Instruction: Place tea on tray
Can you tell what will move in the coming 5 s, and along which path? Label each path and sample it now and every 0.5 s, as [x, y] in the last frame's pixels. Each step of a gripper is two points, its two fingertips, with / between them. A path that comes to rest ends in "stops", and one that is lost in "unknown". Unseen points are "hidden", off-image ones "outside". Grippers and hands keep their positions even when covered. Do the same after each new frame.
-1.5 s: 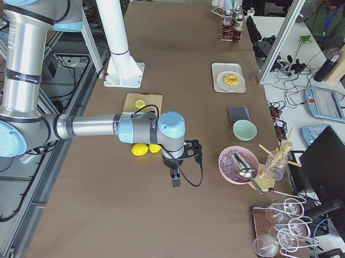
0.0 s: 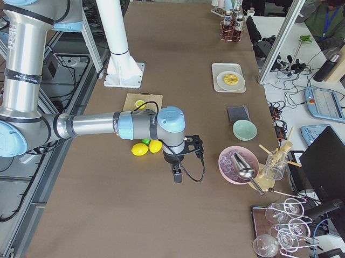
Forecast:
tea bottle with white cap: [227, 26] [227, 26] [227, 26] [227, 26] [227, 26] [227, 26] [227, 26] [227, 26] [227, 26] [224, 16] [220, 7]
robot's left gripper: outside outside outside outside outside/[213, 2] [226, 4]/[224, 10] [229, 8]/[228, 13] [228, 10]/[228, 14] [230, 9]/[230, 11] outside outside
robot's right gripper: [175, 161]/[179, 179] [181, 155]/[185, 174] [182, 155]/[187, 175] [193, 145]/[201, 162] [201, 124]/[207, 139] [203, 109]/[211, 123] [204, 101]/[212, 115] [204, 100]/[212, 113] [204, 100]/[212, 113] [204, 100]/[212, 113] [205, 93]/[214, 106]

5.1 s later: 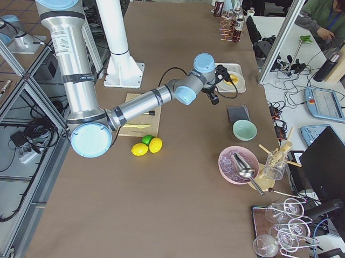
tea bottle with white cap: [219, 4] [214, 19] [209, 34] [202, 49] [190, 62] [186, 65] stops
robot's left gripper: outside [216, 14]/[215, 15] [209, 32]/[207, 34] [200, 43]/[198, 45] [193, 51]/[191, 53] [190, 53]/[187, 55] [190, 53]/[187, 55] [190, 51]/[186, 54] [199, 32]/[194, 35] [199, 10]/[197, 14] outside/[194, 1]
robot's right gripper: [205, 89]/[213, 101] [200, 74]/[210, 85] [197, 71]/[206, 81] [195, 68]/[205, 78] [193, 65]/[203, 75] [191, 63]/[200, 72] [190, 63]/[200, 72] [190, 63]/[199, 72] [188, 60]/[197, 68] [183, 52]/[192, 60] [178, 48]/[187, 55]

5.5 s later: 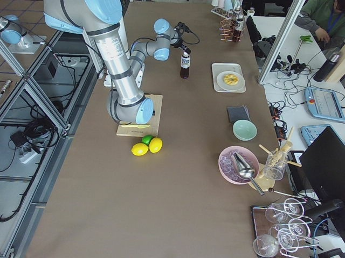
tea bottle with white cap: [185, 66] [185, 66] [186, 64] [187, 62] [188, 60] [199, 55] [212, 50] [221, 49] [225, 54] [226, 57] [225, 58]
robot's right gripper: [181, 47]/[189, 53] [184, 49]/[192, 55] [183, 50]/[191, 55] [184, 51]/[190, 56] [187, 50]/[190, 52] [198, 38]/[201, 40] [214, 32]/[217, 35] [226, 36]/[228, 39] [229, 44]/[232, 46] stops

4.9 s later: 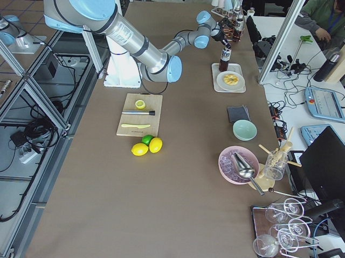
robot's right gripper: [228, 46]/[230, 48] [227, 44]/[230, 48] [227, 36]/[233, 43] [229, 39]/[234, 50] [224, 68]/[226, 80] [206, 117]/[209, 131] [178, 168]/[182, 186] [166, 179]/[167, 198] [166, 176]/[166, 195] [166, 173]/[167, 191] [167, 173]/[167, 191]

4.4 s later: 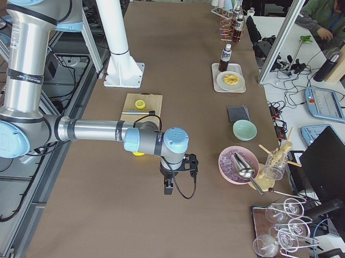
robot's right gripper: [166, 172]/[166, 191] [167, 173]/[167, 191] [167, 173]/[167, 192] [166, 173]/[167, 192] [166, 181]/[167, 199] [167, 180]/[168, 198] [168, 177]/[169, 195] [168, 176]/[170, 194] stops

